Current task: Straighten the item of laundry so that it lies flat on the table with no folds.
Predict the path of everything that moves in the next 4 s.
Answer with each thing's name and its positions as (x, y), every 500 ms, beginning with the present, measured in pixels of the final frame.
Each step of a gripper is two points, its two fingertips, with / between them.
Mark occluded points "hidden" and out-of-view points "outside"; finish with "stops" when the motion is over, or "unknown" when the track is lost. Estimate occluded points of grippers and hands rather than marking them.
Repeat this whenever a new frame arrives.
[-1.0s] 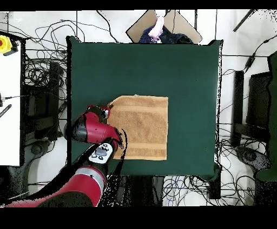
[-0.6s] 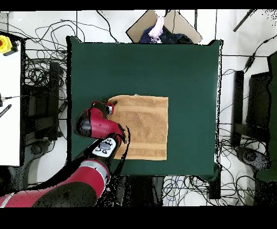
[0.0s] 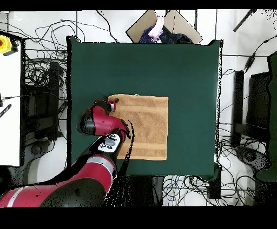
robot gripper: (118, 99)/(117, 101) (118, 99)/(117, 101) (117, 99)/(116, 101) (117, 99)/(116, 100) (116, 98)/(115, 100) (116, 96)/(115, 98) (109, 94)/(108, 98) (98, 91)/(97, 97) (103, 92)/(102, 98)

